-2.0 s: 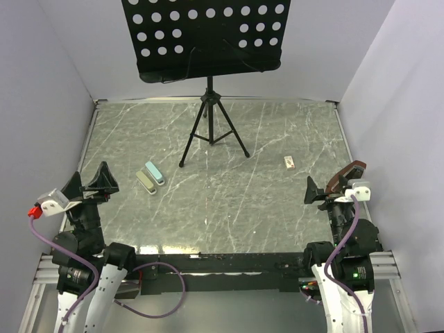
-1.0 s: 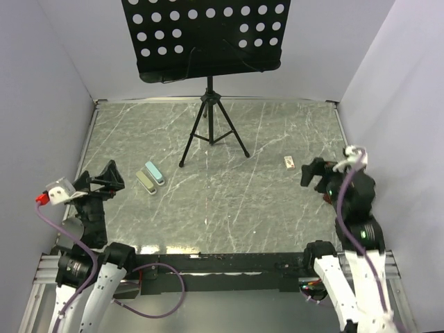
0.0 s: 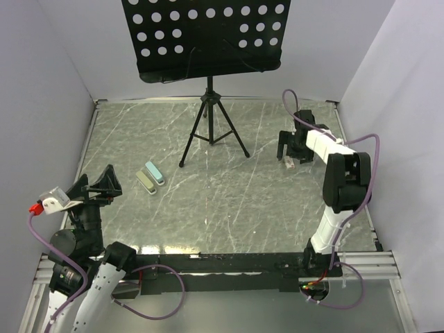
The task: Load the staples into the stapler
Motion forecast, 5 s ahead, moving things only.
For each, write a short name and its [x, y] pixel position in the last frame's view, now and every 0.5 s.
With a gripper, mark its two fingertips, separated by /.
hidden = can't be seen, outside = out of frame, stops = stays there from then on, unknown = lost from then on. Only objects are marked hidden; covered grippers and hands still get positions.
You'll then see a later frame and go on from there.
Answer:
white staple box: [289, 162] [289, 162] [289, 163] [276, 171] [246, 192] hidden hidden hidden [227, 196] [227, 196] [223, 196]
robot's left gripper: [85, 174]/[109, 164] [85, 174]/[109, 164] [85, 173]/[109, 164] [89, 172]/[113, 164] [108, 165]/[134, 161] [142, 167]/[165, 167] [158, 172]/[178, 172] [156, 172]/[177, 171] [160, 175]/[180, 173] [168, 178]/[187, 176] [172, 181]/[191, 180]
robot's right gripper: [280, 160]/[300, 162] [281, 165]/[296, 166] [285, 165]/[292, 166] [271, 175]/[278, 174] [244, 197]/[251, 192] [234, 212]/[242, 201] [234, 209]/[246, 202] [221, 209]/[233, 205] [216, 204]/[227, 198] [228, 192]/[238, 188] [222, 198]/[231, 195]

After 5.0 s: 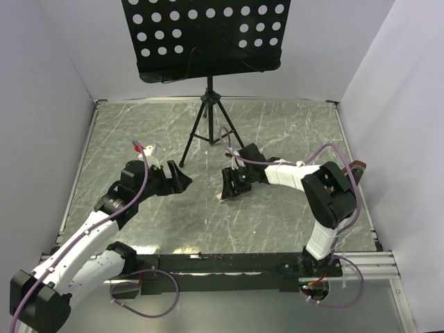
robot's left gripper: [172, 181]/[191, 180] [177, 186]/[195, 184] [183, 190]/[202, 189] [189, 196]/[207, 193] [192, 200]/[210, 194] [204, 195]/[212, 193] [208, 197]/[211, 196] stops

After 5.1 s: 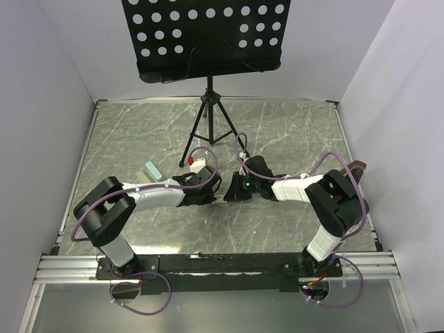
white staple box: [220, 199] [222, 199] [226, 199] [235, 196] [251, 187] [259, 181] [268, 176] stops
small grey tray of staples: hidden hidden [219, 199] [218, 198] [218, 198] [222, 199] [225, 199] [230, 200] stops
robot's left gripper: [210, 198]/[210, 198] [210, 199]/[210, 199] [210, 198]/[210, 198] [208, 198]/[208, 198] [209, 198]/[209, 198] [214, 197]/[214, 197] [217, 198]/[217, 198] [217, 199]/[225, 198] [182, 183]/[204, 174] [132, 188]/[150, 172] [136, 186]/[150, 176]
robot's right gripper: [225, 198]/[225, 198] [227, 199]/[227, 199] [231, 199]/[231, 199] [240, 197]/[240, 197] [257, 188]/[257, 188] [272, 178]/[272, 178] [274, 175]/[279, 179] [275, 175]/[284, 180] [261, 180]/[279, 181] [263, 178]/[284, 178] [264, 179]/[285, 178]

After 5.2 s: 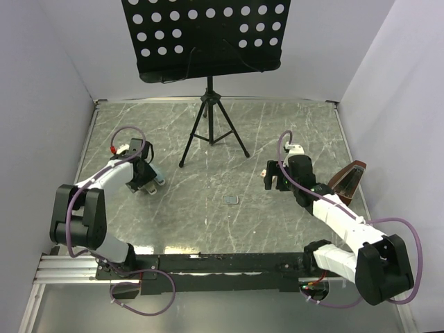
olive green stapler: [146, 182] [145, 182] [172, 174] [193, 171] [200, 171] [205, 172] [209, 173] [213, 177] [217, 184] [218, 190] [214, 189]
robot's left gripper: [138, 188]/[149, 180] [141, 184]/[146, 180] [173, 176]/[179, 171] [191, 174]/[196, 169] [194, 173]/[199, 168] [194, 174]/[199, 169] [179, 169]/[200, 164] [195, 172]/[210, 195] [213, 183]/[215, 210] [220, 189]/[219, 206] [219, 190]/[219, 197]
robot's right gripper: [265, 179]/[285, 178] [251, 182]/[269, 177] [212, 193]/[226, 184] [195, 189]/[207, 182] [198, 184]/[204, 181] [201, 183]/[201, 182] [209, 183]/[210, 183] [218, 193]/[219, 193] [219, 202]/[220, 201] stops

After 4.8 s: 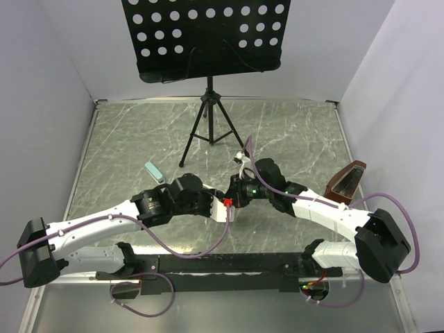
olive green stapler: [216, 191] [212, 186] [212, 186] [222, 190] [224, 183] [225, 179] [220, 181] [218, 180] [217, 180] [215, 180] [213, 183]
robot's left gripper: [219, 194]/[219, 200] [207, 187]/[208, 195] [186, 184]/[190, 190] [160, 172]/[161, 172] [162, 164]/[183, 171] [172, 171]/[192, 177] [190, 173]/[211, 167] [201, 186]/[214, 174] [209, 183]/[217, 175] [211, 183]/[216, 178] [210, 186]/[212, 182]
robot's right gripper: [219, 203]/[220, 203] [226, 193]/[227, 192] [233, 190]/[233, 189] [237, 195]/[237, 196] [240, 188]/[241, 188] [240, 187]/[240, 188] [233, 190]/[234, 190] [232, 189]/[233, 189] [230, 190]/[231, 190] [229, 190]/[230, 190] [226, 194]/[227, 194]

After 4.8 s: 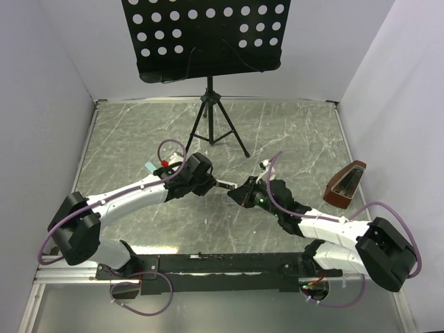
olive green stapler: [214, 182] [212, 183] [203, 180] [196, 179] [194, 187] stops
robot's left gripper: [211, 185]/[214, 180] [209, 185]/[211, 182] [201, 181]/[202, 178] [193, 175]/[194, 173] [188, 184]/[190, 183] [195, 186]/[198, 185] [187, 183]/[209, 176] [152, 155]/[176, 146] [119, 161]/[145, 153] stops
robot's right gripper: [228, 193]/[229, 193] [224, 195]/[225, 194] [215, 196]/[221, 194] [215, 196]/[226, 192] [228, 192]/[243, 188] [232, 194]/[247, 189] [234, 191]/[250, 187] [227, 188]/[245, 185] [225, 193]/[236, 191] [226, 196]/[232, 195] [226, 199]/[231, 198]

